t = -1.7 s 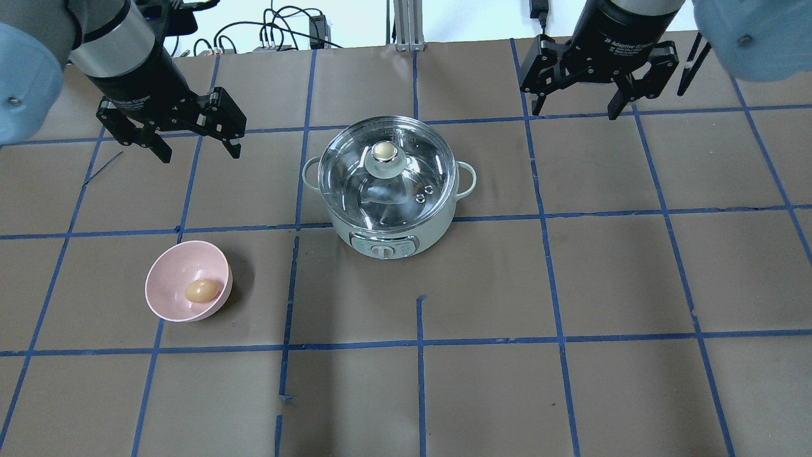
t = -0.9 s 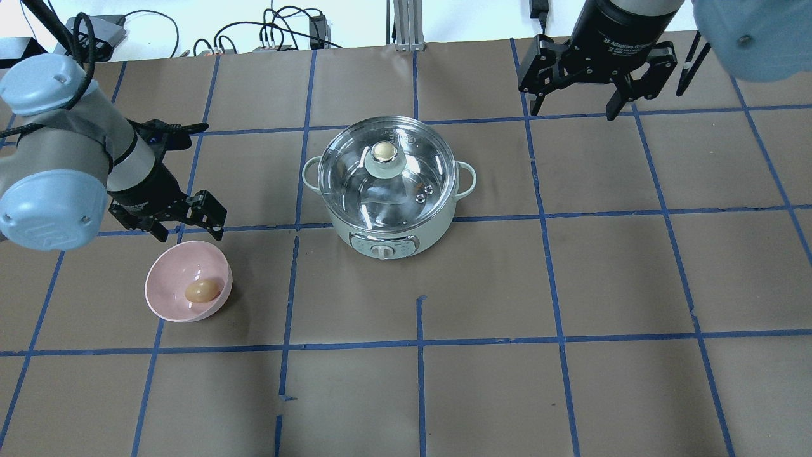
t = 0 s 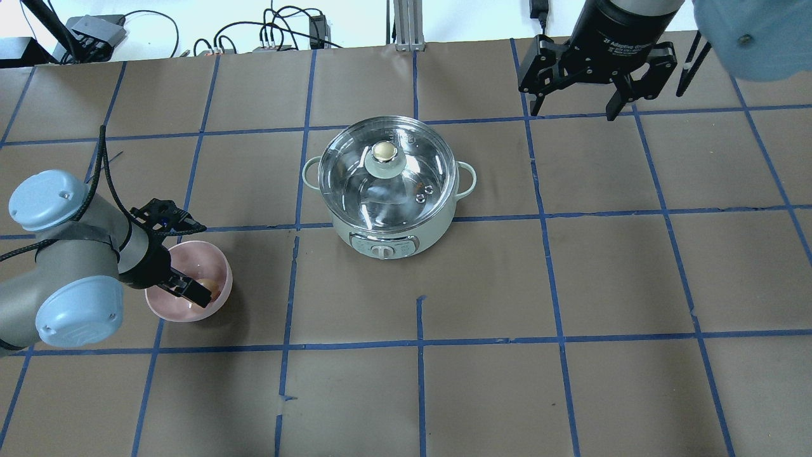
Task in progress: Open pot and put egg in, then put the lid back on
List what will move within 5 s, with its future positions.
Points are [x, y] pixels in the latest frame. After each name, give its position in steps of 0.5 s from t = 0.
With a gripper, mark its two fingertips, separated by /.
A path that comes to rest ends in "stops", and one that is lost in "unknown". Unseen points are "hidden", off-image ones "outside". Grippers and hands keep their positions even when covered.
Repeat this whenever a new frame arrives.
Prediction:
robot's left gripper: [168, 283]/[206, 300] [173, 281]/[208, 302] [176, 281]/[208, 305] [177, 267]/[202, 299] [180, 266]/[203, 298] [187, 266]/[209, 299] [191, 266]/[213, 299] [191, 268]/[214, 301] [191, 273]/[214, 303] [190, 272]/[212, 300] [196, 277]/[209, 294]
robot's right gripper: [536, 110]/[606, 115] [537, 110]/[607, 115] [536, 110]/[605, 115] [536, 111]/[606, 115] [536, 111]/[606, 115] [536, 111]/[606, 115] [535, 111]/[605, 115] [494, 107]/[562, 108] [456, 80]/[521, 77] [442, 75]/[505, 69] [436, 107]/[490, 100]

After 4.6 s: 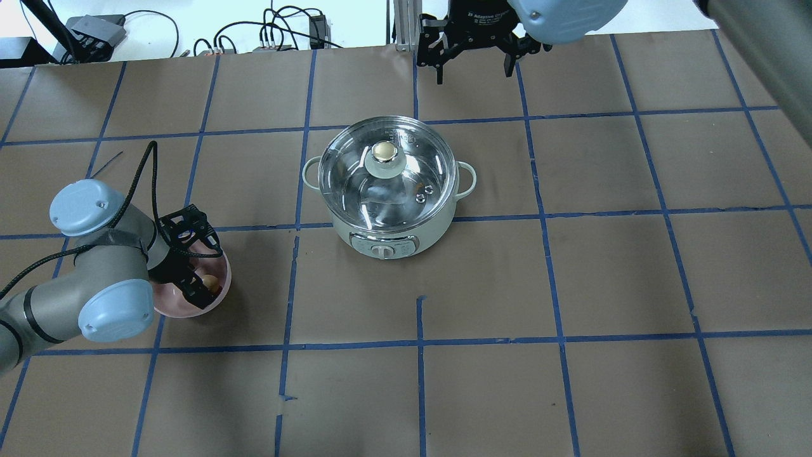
brown egg: [206, 283] [202, 279] [198, 269] [193, 255] [185, 239] [173, 232] [170, 220] [207, 192] [278, 163] [346, 161] [367, 177]
glass pot lid: [387, 171] [387, 171] [387, 171] [387, 171] [387, 171] [387, 165] [416, 152] [511, 145] [568, 158] [578, 161] [579, 159]
robot's left gripper: [191, 272]/[212, 300] [196, 277]/[209, 294] [194, 273]/[206, 289] [187, 256]/[200, 272] [178, 240]/[193, 255] [166, 228]/[185, 241] [162, 212]/[182, 223] [199, 185]/[223, 191] [265, 159]/[292, 159] [337, 160]/[362, 158] [355, 169]/[380, 167]
robot's right gripper: [442, 79]/[505, 73] [432, 109]/[486, 103] [380, 128]/[431, 124] [361, 147]/[404, 146] [369, 156]/[406, 154] [374, 158]/[401, 156] [388, 131]/[419, 130] [503, 118]/[540, 116] [558, 135]/[595, 131] [565, 137]/[602, 134] [565, 136]/[602, 133]

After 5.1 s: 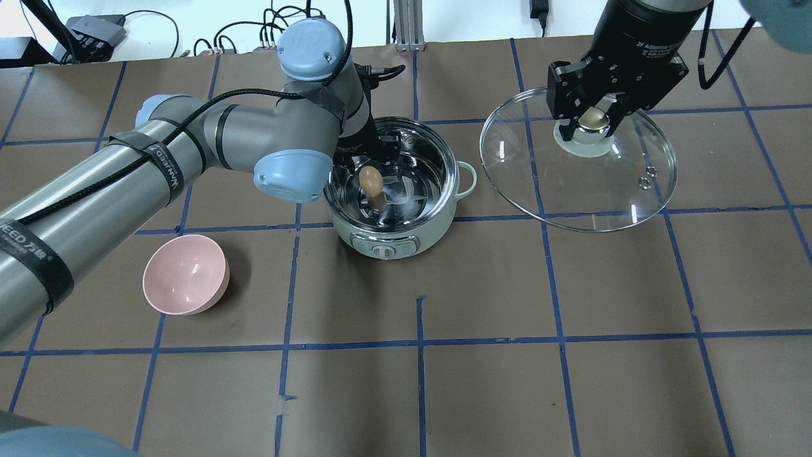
brown egg: [370, 182] [359, 194] [354, 199] stops
glass pot lid: [579, 159] [577, 159] [549, 152] [503, 141] [411, 159] [388, 168] stops
robot's left gripper: [353, 167]/[380, 165] [299, 147]/[348, 141] [209, 152]/[266, 146] [183, 146]/[246, 142] [180, 150]/[245, 145] [149, 163]/[223, 159] [146, 147]/[220, 141] [153, 134]/[226, 128] [148, 147]/[218, 139] [154, 160]/[223, 153] [161, 156]/[229, 149]
robot's right gripper: [565, 135]/[602, 132] [566, 134]/[603, 131] [551, 134]/[588, 130] [503, 121]/[536, 117] [397, 138]/[428, 135] [371, 154]/[400, 150] stops

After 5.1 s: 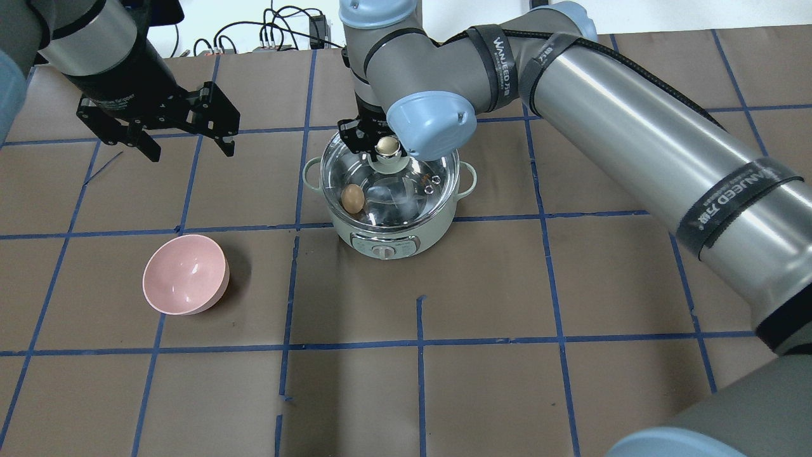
robot's right gripper: [376, 156]/[403, 151] [376, 155]/[403, 150] [376, 156]/[403, 151] [376, 157]/[402, 153] [375, 158]/[402, 153] [372, 155]/[408, 149] [413, 138]/[457, 129] [510, 145]/[571, 135] [521, 168]/[590, 159] [512, 163]/[580, 155] [511, 161]/[579, 153]

